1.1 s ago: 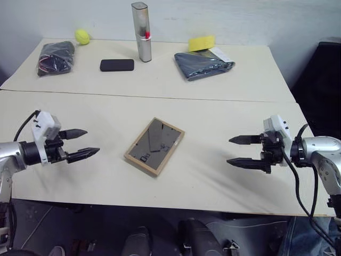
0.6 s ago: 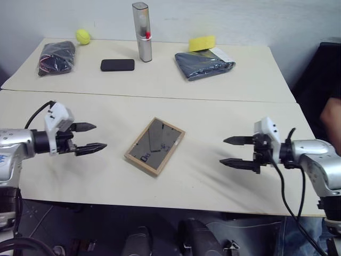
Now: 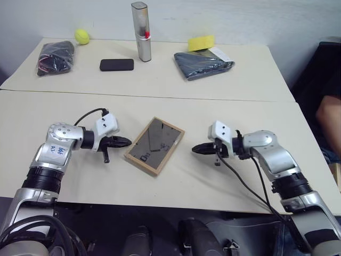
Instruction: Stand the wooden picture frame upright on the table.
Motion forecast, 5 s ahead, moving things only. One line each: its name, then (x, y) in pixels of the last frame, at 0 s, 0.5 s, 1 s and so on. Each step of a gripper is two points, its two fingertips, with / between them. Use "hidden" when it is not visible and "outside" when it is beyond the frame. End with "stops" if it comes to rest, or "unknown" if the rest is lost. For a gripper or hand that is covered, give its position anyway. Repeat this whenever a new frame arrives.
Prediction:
wooden picture frame: (155, 146) (163, 150) (168, 152) (162, 149) (160, 145) (159, 136) (159, 127) (159, 120) (158, 119) (166, 115) (176, 122)
left gripper: (131, 142)/(132, 143) (137, 151)/(138, 151) (146, 158)/(148, 157) (161, 161)/(163, 159) (156, 154)/(157, 153) (155, 147)/(156, 145) (154, 140)/(155, 138) (153, 134)/(155, 133) (154, 136)/(157, 134) (134, 139)/(140, 144) (118, 142)/(124, 158)
right gripper: (192, 148)/(192, 150) (189, 151)/(190, 153) (189, 156)/(189, 158) (182, 159)/(182, 161) (185, 154)/(185, 157) (191, 138)/(190, 150) (198, 123)/(194, 143) (198, 109)/(193, 133) (172, 106)/(172, 113) (172, 116)/(172, 118) (178, 137)/(177, 139)

